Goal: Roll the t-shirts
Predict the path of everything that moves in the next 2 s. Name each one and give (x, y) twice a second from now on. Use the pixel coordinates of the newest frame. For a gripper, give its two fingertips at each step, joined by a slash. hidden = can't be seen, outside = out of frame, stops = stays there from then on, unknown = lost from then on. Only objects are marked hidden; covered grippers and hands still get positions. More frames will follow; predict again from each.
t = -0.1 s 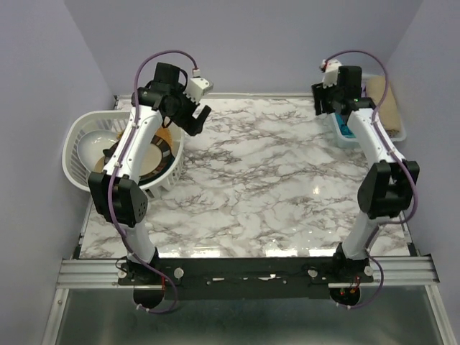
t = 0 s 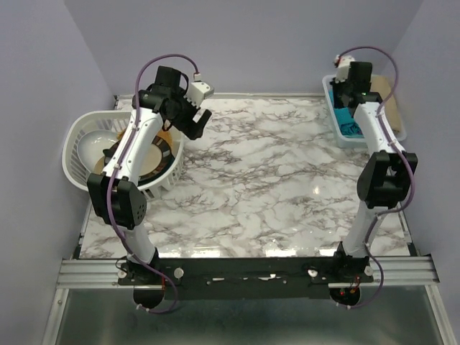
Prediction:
robot's left gripper: (184, 119)/(201, 134) (195, 123)/(210, 141) (201, 127)/(215, 145) (203, 128)/(217, 146) (203, 132)/(217, 149)
robot's right gripper: (337, 100)/(338, 100) (362, 114)/(362, 114) (364, 119)/(364, 119) (371, 117)/(371, 117) (377, 134)/(377, 134)

